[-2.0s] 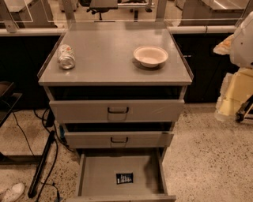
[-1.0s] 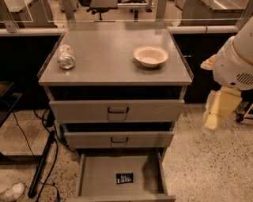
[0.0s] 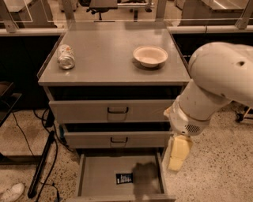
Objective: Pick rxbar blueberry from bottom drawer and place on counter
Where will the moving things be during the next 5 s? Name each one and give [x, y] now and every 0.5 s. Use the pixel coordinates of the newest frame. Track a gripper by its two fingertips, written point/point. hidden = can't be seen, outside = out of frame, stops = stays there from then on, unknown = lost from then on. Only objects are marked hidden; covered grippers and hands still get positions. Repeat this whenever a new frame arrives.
robot gripper: [172, 171]/[164, 114] [168, 172]/[163, 117] [156, 174]/[158, 123] [156, 174]/[158, 125] [157, 174]/[159, 130] [155, 174]/[157, 131] [148, 172]/[150, 133] [145, 176]/[147, 137] [143, 179]/[145, 140] [144, 180]/[145, 142] [145, 182]/[145, 144]

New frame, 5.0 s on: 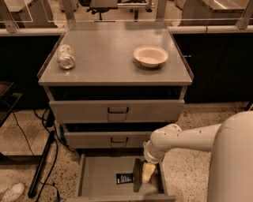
robot gripper: [145, 182]/[145, 144] [142, 185]/[141, 148] [141, 187]/[140, 152] [142, 190]/[142, 156] [142, 191]/[142, 157] [136, 193]/[138, 160] [135, 195]/[137, 162] [132, 193]/[134, 161] [130, 191]/[133, 160] [130, 191]/[133, 160] [129, 189]/[132, 159]

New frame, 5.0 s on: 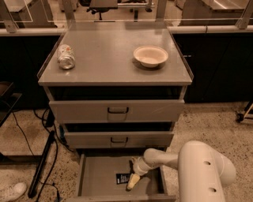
dark blue rxbar: [125, 178] [125, 178] [125, 178] [125, 178] [125, 178] [125, 178] [125, 178] [126, 175] stops
robot gripper: [129, 189]/[132, 159] [128, 189]/[131, 159] [126, 191]/[129, 161] [123, 192]/[126, 162] [124, 192]/[126, 163] [124, 191]/[126, 164] [123, 185]/[125, 165] [122, 179]/[124, 165] [122, 178]/[124, 166] stops

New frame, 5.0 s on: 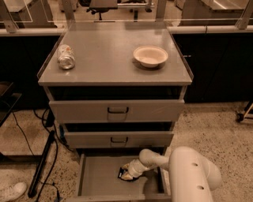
dark blue rxbar: [127, 174] [127, 171] [128, 171] [129, 173] [131, 174] [130, 174] [130, 172] [128, 167] [127, 164] [125, 161] [124, 156]
robot gripper: [122, 178]/[123, 167] [121, 174]/[122, 164] [122, 174]/[123, 164] [123, 176]/[124, 165] [124, 177]/[125, 166] [124, 178]/[125, 166] [123, 176]/[125, 164] [121, 171]/[123, 159] [120, 168]/[121, 155] [118, 164]/[120, 152] [116, 159]/[118, 146]

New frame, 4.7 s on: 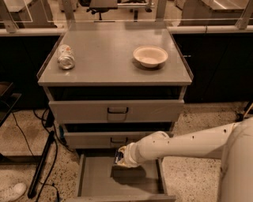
dark blue rxbar: [125, 160] [124, 153] [123, 147] [123, 138] [123, 133] [124, 126] [125, 118] [126, 107] [125, 90] [126, 81] [128, 72]
robot gripper: [117, 163]/[119, 150] [116, 157]/[117, 144] [114, 152]/[115, 138] [113, 144]/[114, 129] [113, 139]/[113, 124] [114, 132]/[114, 117] [115, 124]/[115, 109] [115, 113]/[114, 98] [114, 97]/[112, 81] [116, 88]/[114, 72] [119, 79]/[116, 64]

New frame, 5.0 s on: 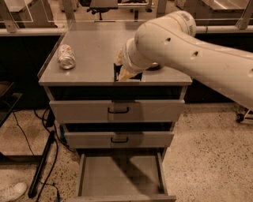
dark blue rxbar: [128, 72] [126, 65] [123, 57] [120, 53] [114, 55] [109, 57] [107, 61] [107, 66] [107, 67] stops
robot gripper: [119, 79]/[116, 64] [117, 72]/[114, 56] [115, 65]/[112, 49] [112, 60]/[109, 45] [108, 62]/[103, 48] [103, 63]/[98, 51] [102, 67]/[96, 56] [103, 71]/[96, 61] [102, 72]/[96, 62] stops

